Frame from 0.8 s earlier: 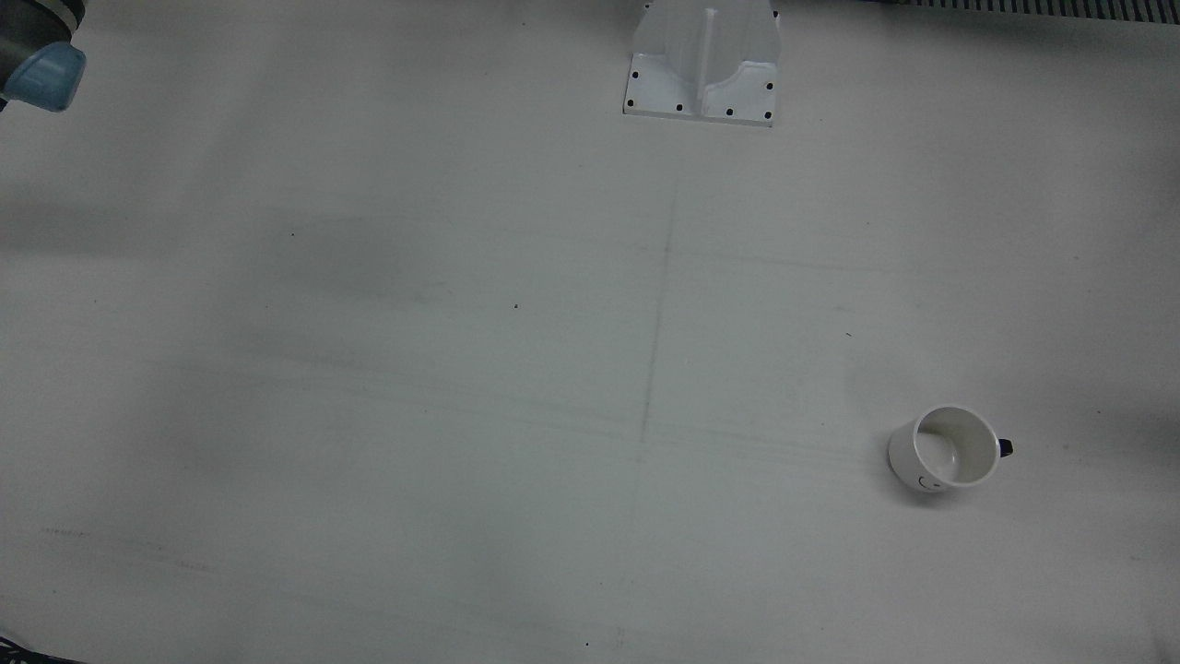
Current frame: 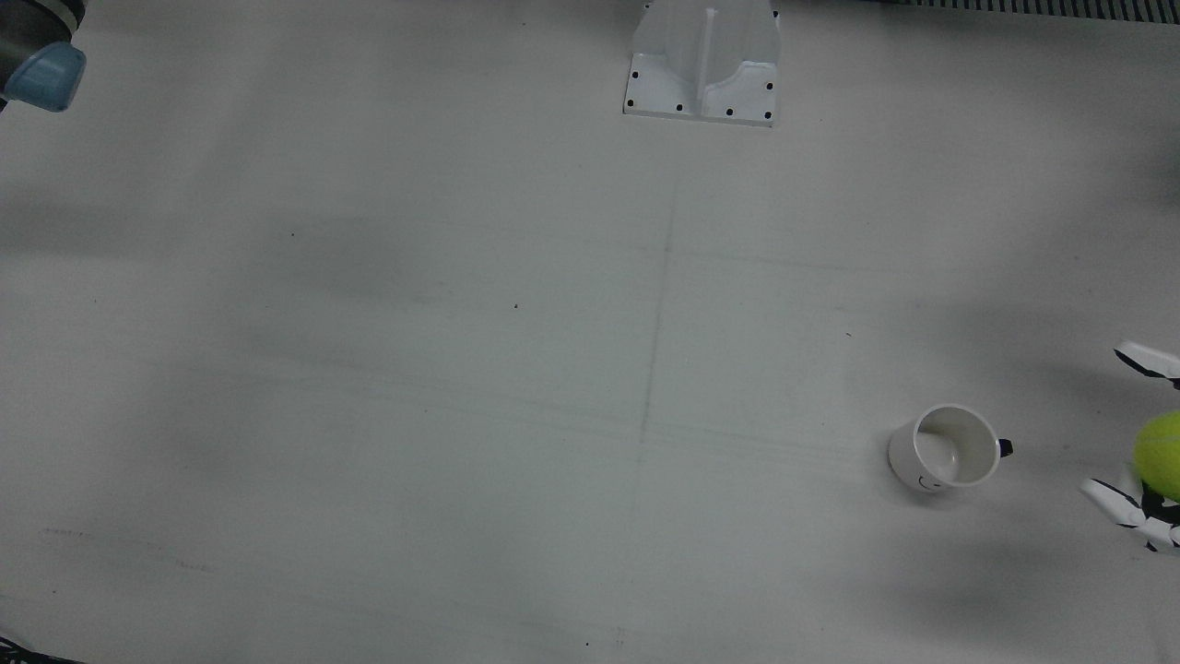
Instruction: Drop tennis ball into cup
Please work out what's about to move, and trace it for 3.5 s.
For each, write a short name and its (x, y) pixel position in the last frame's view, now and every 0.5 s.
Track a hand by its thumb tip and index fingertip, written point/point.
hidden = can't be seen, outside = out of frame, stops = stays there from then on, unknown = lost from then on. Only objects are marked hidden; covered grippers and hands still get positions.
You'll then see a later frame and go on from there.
yellow tennis ball: (1178, 456) (1094, 429) (1009, 402) (1004, 405) (1005, 409) (988, 424) (961, 444) (942, 457)
five-fingered robot hand: (1117, 349)/(1084, 485) (1056, 320)/(995, 483) (995, 292)/(906, 482) (999, 295)/(922, 504) (1009, 300)/(946, 528) outside outside outside

